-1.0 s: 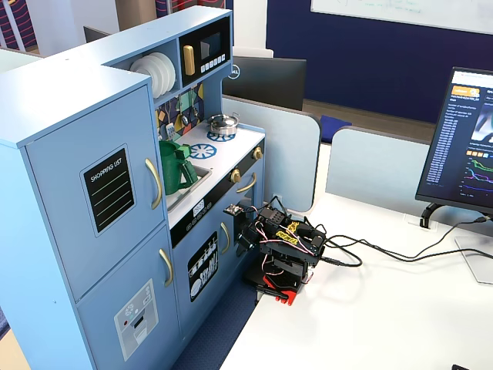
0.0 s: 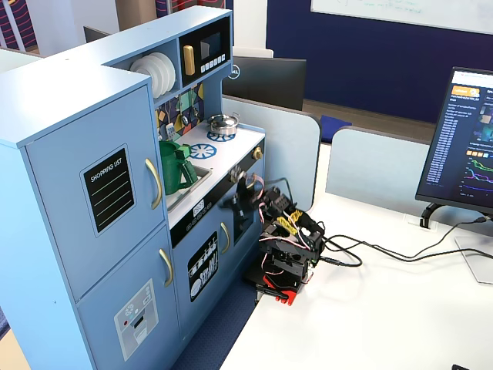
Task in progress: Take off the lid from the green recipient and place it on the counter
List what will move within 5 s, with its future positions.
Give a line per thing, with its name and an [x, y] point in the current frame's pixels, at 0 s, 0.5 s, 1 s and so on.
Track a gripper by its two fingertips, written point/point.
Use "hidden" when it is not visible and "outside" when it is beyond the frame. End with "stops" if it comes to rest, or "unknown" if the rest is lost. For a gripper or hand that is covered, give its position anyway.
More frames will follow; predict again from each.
green lid: [169, 148] [169, 148] [169, 148] [169, 148] [175, 147] [190, 144] [204, 141] [214, 141] [215, 146] [216, 151] [215, 153]
black robot gripper: [219, 206]/[222, 203] [191, 167]/[206, 156] [180, 163]/[190, 150] [177, 158]/[186, 149] [182, 153]/[189, 148] [196, 150]/[203, 145] [211, 146]/[218, 143] [220, 145]/[227, 143] [221, 150]/[229, 148] [222, 155]/[230, 153] [225, 163]/[233, 161]

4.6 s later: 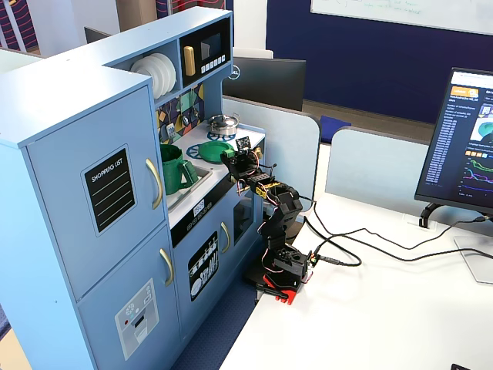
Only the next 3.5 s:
black robot gripper: [222, 156]/[230, 154] [226, 165]/[234, 162] [230, 174]/[237, 170] [233, 186]/[239, 182] [233, 211]/[237, 207] [233, 236]/[235, 232] [236, 253]/[237, 250] [240, 256]/[240, 254]

